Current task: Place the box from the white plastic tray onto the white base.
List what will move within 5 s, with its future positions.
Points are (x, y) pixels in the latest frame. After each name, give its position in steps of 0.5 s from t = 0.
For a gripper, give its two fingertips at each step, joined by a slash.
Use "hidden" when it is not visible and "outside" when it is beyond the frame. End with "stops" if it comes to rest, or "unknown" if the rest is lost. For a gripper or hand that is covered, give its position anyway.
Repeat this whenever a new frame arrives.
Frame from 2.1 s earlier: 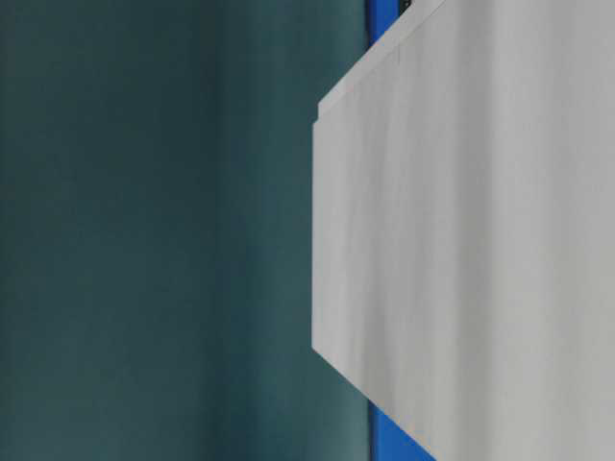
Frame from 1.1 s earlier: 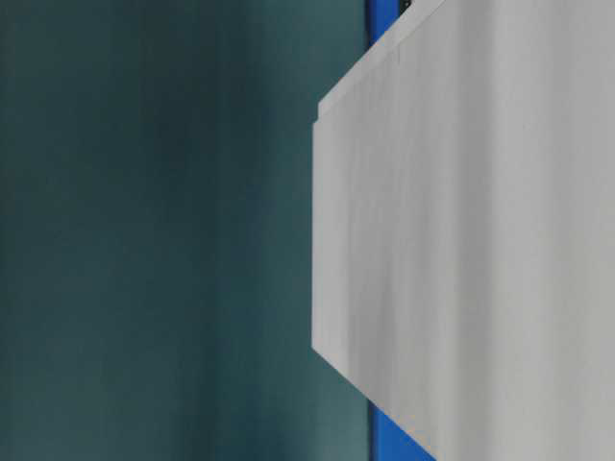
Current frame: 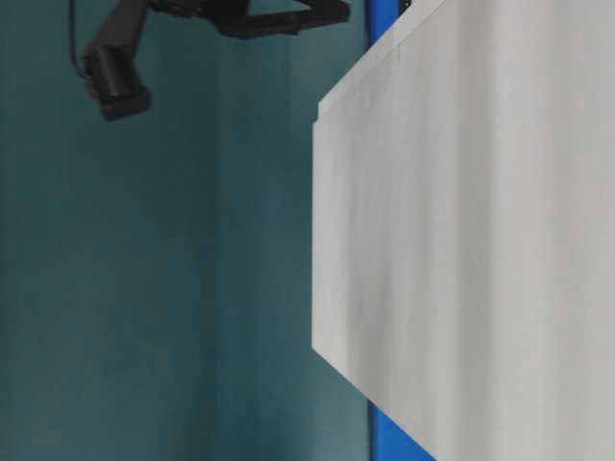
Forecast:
small black box: (434, 8) (434, 8) (434, 8) (414, 3) (340, 15) (260, 67) (280, 115) (306, 123) (312, 130) stops
black robot gripper: (349, 10)/(344, 17) (399, 8)/(392, 18) (450, 6)/(440, 19) (431, 2)/(423, 12) (359, 7)/(353, 17) (277, 57)/(273, 66) (296, 114)/(292, 120) (324, 123)/(319, 129) (331, 128)/(325, 134) (331, 127)/(325, 134) (335, 125)/(323, 136)

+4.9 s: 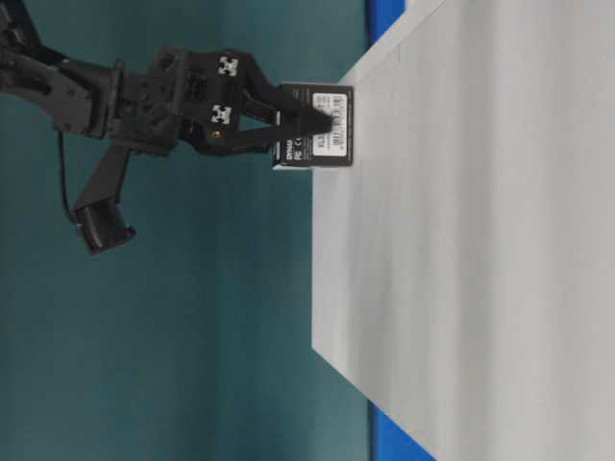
black robot gripper: (333, 123)/(324, 134) (338, 131)/(321, 140) (234, 106)/(211, 112) (130, 82)/(101, 84) (65, 67)/(33, 67) outside outside outside outside outside outside

